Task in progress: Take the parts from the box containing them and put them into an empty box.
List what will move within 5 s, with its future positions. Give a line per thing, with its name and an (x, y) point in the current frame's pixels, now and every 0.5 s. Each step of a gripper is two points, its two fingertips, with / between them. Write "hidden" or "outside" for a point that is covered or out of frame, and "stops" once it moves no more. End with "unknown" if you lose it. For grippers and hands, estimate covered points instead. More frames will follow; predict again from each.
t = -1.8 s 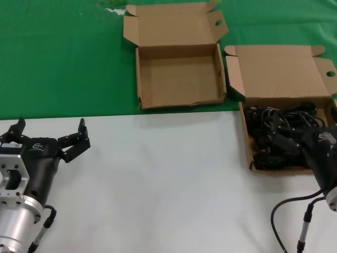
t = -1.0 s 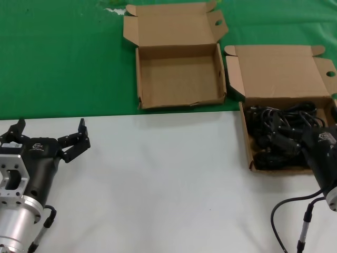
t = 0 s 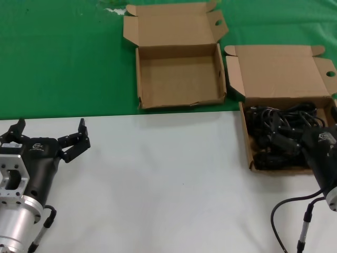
bundled black power cable: (292, 129) (292, 129) (292, 129) (292, 129) (292, 129) (292, 129) (292, 129) (292, 129) (292, 129) (293, 129) (275, 109)
robot's left gripper: (23, 118)/(82, 119) (26, 117)/(80, 118) (36, 113)/(73, 114) (47, 111)/(64, 111) (53, 110)/(58, 110) stops
robot's right gripper: (277, 114)/(333, 108) (277, 114)/(333, 108) (275, 115)/(330, 108) (272, 113)/(327, 101) (265, 130)/(305, 93) (298, 147)/(304, 93) (314, 160)/(306, 109) (300, 159)/(292, 111) (298, 155)/(291, 117) (296, 147)/(292, 123) (297, 135)/(295, 126)

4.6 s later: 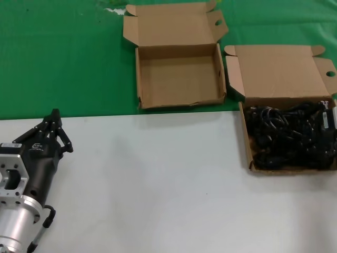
bundled black power cable: (293, 129) (270, 104) (248, 79) (222, 59) (184, 60) (176, 61) (176, 64) (176, 64) (176, 69) (176, 72) (176, 72)
robot's right gripper: (295, 144)/(292, 125) (299, 131)/(298, 124) (278, 88)/(278, 81) (214, 65)/(214, 58) (176, 67)/(175, 61) (171, 70)/(170, 64) (172, 74)/(171, 68) (172, 74)/(171, 69) (174, 75)/(173, 66) (178, 74)/(176, 51) (182, 56)/(192, 15)

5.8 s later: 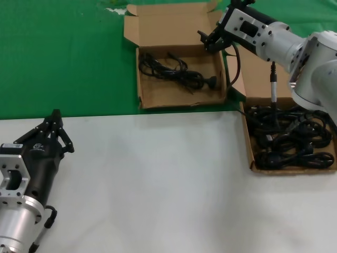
robot's left gripper: (54, 110)/(57, 110) (51, 110)/(60, 111) (42, 112)/(68, 112) (31, 115)/(76, 115) (24, 118)/(81, 118) stops
robot's right gripper: (199, 32)/outside (196, 51)/(225, 8) (201, 74)/(237, 39) (217, 91)/(259, 66) (241, 105)/(289, 88) (272, 114)/(326, 106) (278, 115)/(333, 109) stops

